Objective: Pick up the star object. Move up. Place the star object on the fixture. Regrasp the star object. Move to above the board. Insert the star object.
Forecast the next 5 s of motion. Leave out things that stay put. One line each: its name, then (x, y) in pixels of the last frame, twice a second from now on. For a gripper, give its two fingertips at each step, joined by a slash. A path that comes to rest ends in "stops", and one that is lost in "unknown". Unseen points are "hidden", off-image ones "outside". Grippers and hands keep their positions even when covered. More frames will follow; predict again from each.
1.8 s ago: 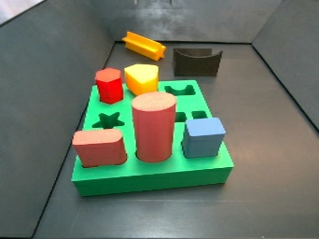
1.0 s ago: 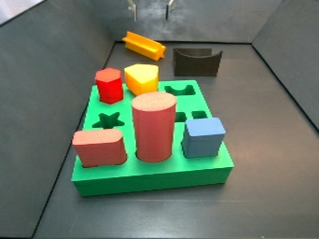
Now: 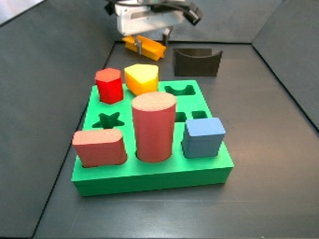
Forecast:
orange star peg: (145, 46) (148, 47) (147, 47) (147, 39) (147, 30) (147, 17) (150, 7) (155, 1) (169, 3) (183, 5) (189, 8)
gripper: (165, 47)/(143, 53) (158, 51)/(148, 54) (157, 51)/(147, 54) (158, 48)/(149, 51) (158, 35)/(148, 38) (159, 20)/(148, 23) (159, 3)/(147, 5) (167, 1)/(153, 2) (180, 6)/(164, 6) (193, 7)/(177, 7) (207, 11)/(190, 11)

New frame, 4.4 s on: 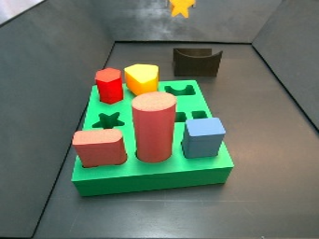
orange star peg: (181, 4) (188, 8) (194, 11) (199, 15) (198, 19) (198, 29) (199, 42) (198, 45) stops
gripper: (190, 7)/(175, 7) (204, 10)/(188, 10) (214, 11)/(197, 12) (213, 10)/(197, 11) (214, 10)/(197, 9) (211, 25)/(195, 24) (209, 47)/(194, 47) (219, 48)/(186, 48) (226, 21)/(189, 22) outside outside

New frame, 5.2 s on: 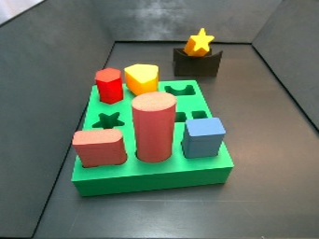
orange star peg: (198, 44) (198, 44) (198, 44) (198, 44) (198, 44) (198, 44) (198, 44) (198, 44) (202, 42) (211, 14) (205, 7)
gripper: outside outside outside outside outside outside (222, 18)/(188, 16) (218, 42)/(186, 42) (214, 41)/(200, 40) (224, 11)/(208, 10) outside

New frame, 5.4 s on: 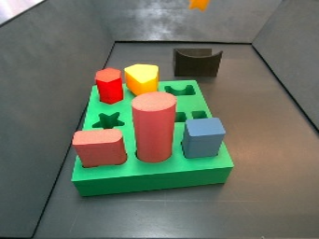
orange star peg: (200, 1) (181, 3) (163, 4) (144, 11) (127, 29) (119, 47) (108, 65) (99, 78) (104, 80) (108, 83) (106, 104)
gripper: outside outside outside outside outside (132, 13)/(105, 6) (125, 41)/(101, 33) (103, 69)/(84, 60) (111, 73)/(92, 63) (115, 73)/(95, 63) (112, 96)/(93, 87)

